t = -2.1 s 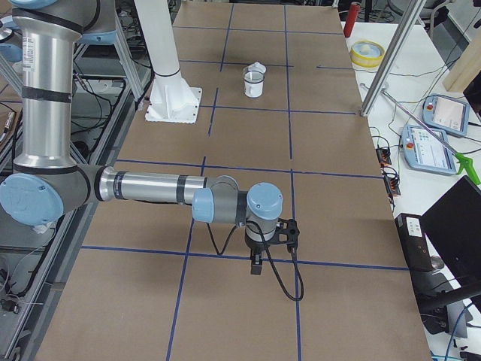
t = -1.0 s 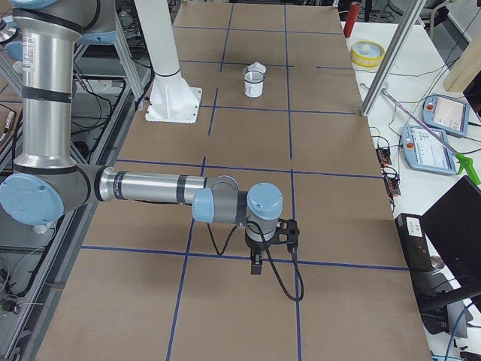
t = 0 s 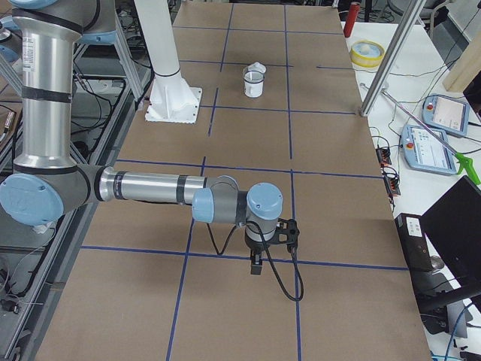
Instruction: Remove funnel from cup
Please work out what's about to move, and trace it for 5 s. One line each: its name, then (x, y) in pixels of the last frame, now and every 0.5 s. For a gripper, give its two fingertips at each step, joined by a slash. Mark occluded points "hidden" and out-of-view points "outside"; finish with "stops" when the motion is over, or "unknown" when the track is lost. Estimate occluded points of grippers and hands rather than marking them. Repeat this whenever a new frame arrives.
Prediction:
clear glass funnel: (253, 75) (253, 75) (253, 75) (253, 75) (253, 75) (253, 75) (253, 75) (253, 68) (256, 58) (281, 53) (303, 58)
robot's left gripper: outside (276, 32)/(276, 32) (264, 58)/(268, 63) (256, 75)/(260, 84) (255, 80)/(258, 87) (254, 81)/(257, 86) (255, 83)/(255, 84) (252, 77)/(253, 77) (264, 55)/(264, 56) (295, 49)/(295, 49) (319, 52)/(320, 52)

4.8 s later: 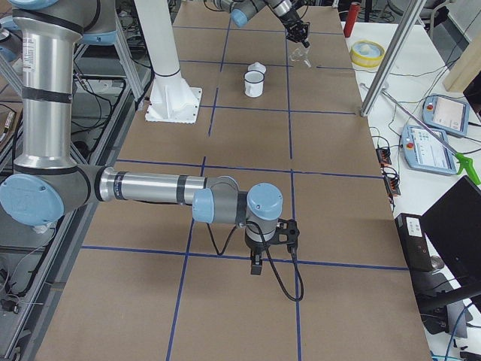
clear glass funnel: (300, 56) (306, 62) (313, 67) (317, 71) stops
robot's left gripper: (309, 50)/(310, 50) (325, 56)/(326, 56) (321, 65)/(322, 65) (319, 68)/(322, 66) (309, 60)/(320, 56) (286, 46)/(291, 48) (274, 32)/(274, 37) (266, 39)/(264, 46) (259, 56)/(258, 64) (257, 60)/(256, 69) (257, 62)/(256, 70)

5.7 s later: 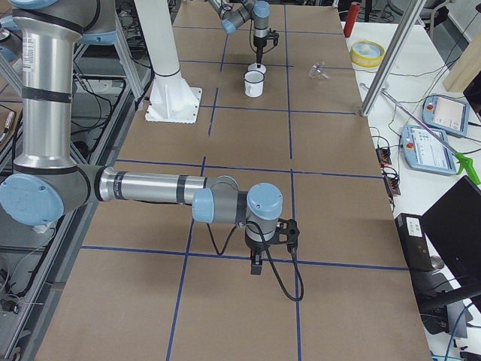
robot's left gripper: (257, 63)/(256, 70) (257, 66)/(257, 69) (257, 65)/(257, 68) (257, 61)/(256, 64) (257, 56)/(257, 59) (257, 59)/(258, 62) (256, 66)/(256, 70) (254, 69)/(254, 73) stops

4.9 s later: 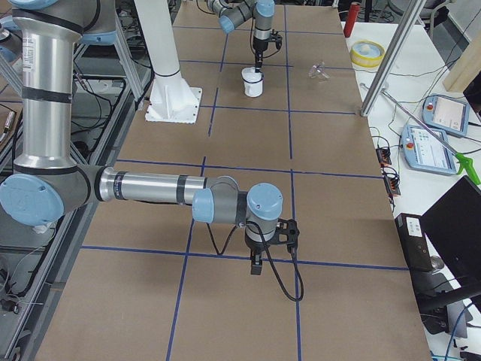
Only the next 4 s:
robot's left gripper: (255, 72)/(255, 75) (258, 66)/(259, 73) (275, 43)/(274, 51) (286, 6)/(282, 14) outside/(268, 2) outside outside outside outside

